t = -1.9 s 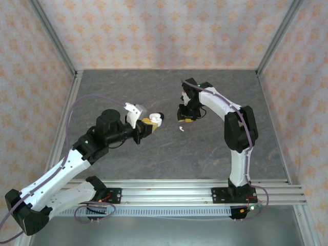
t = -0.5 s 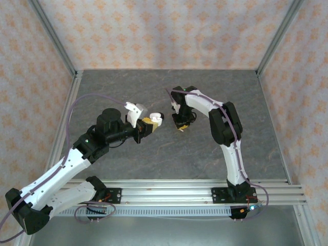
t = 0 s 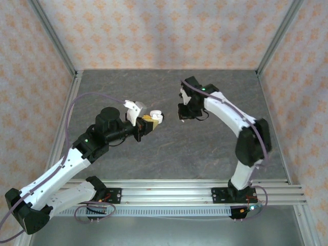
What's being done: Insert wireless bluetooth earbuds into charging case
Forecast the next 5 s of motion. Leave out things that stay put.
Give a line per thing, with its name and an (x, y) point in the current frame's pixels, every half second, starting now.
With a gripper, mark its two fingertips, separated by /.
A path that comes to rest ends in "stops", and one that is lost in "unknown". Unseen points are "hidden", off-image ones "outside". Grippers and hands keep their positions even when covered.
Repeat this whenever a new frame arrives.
white charging case: (156, 117) (162, 105) (165, 100) (169, 95) (169, 93) (170, 93) stops
white earbud: (182, 120) hidden (184, 84) (173, 90) (172, 92) stops
robot's left gripper: (154, 119)/(156, 121) (161, 108)/(162, 109) (164, 103)/(165, 104) (167, 98)/(169, 99) (168, 95)/(169, 97) (168, 96)/(170, 97) stops
robot's right gripper: (180, 119)/(182, 118) (184, 92)/(186, 92) (185, 82)/(186, 82) (174, 88)/(175, 88) (173, 91)/(174, 91) (173, 91)/(174, 91) (173, 90)/(174, 90) (173, 91)/(174, 91) (173, 95)/(174, 95) (175, 92)/(176, 92) (174, 92)/(174, 92)

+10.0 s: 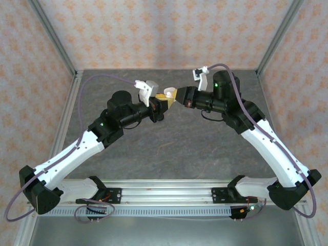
white charging case: (170, 94) (171, 94) (174, 96) (177, 99) (179, 102) (182, 108) (180, 113) (170, 135) (164, 138) stops
robot's left gripper: (169, 97)/(171, 99) (169, 97)/(171, 99) (172, 99)/(173, 100) (176, 102)/(178, 104) (177, 103)/(178, 104) (179, 108)/(180, 109) (179, 111)/(180, 113) (168, 137)/(170, 138) (162, 138)/(166, 140) (142, 116)/(157, 124) (101, 111)/(121, 113)
robot's right gripper: (172, 95)/(173, 95) (175, 94)/(175, 94) (184, 84)/(187, 84) (177, 91)/(177, 92) (177, 93)/(177, 93) (179, 101)/(179, 101) (184, 104)/(192, 101) (207, 103)/(228, 103) (218, 111)/(238, 114) (224, 112)/(243, 114) (224, 115)/(242, 117)

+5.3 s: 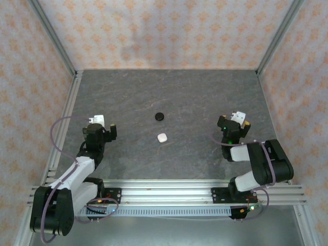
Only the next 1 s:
robot's left gripper: (91, 126)/(111, 125) (100, 117)/(118, 117) (101, 113)/(119, 113)

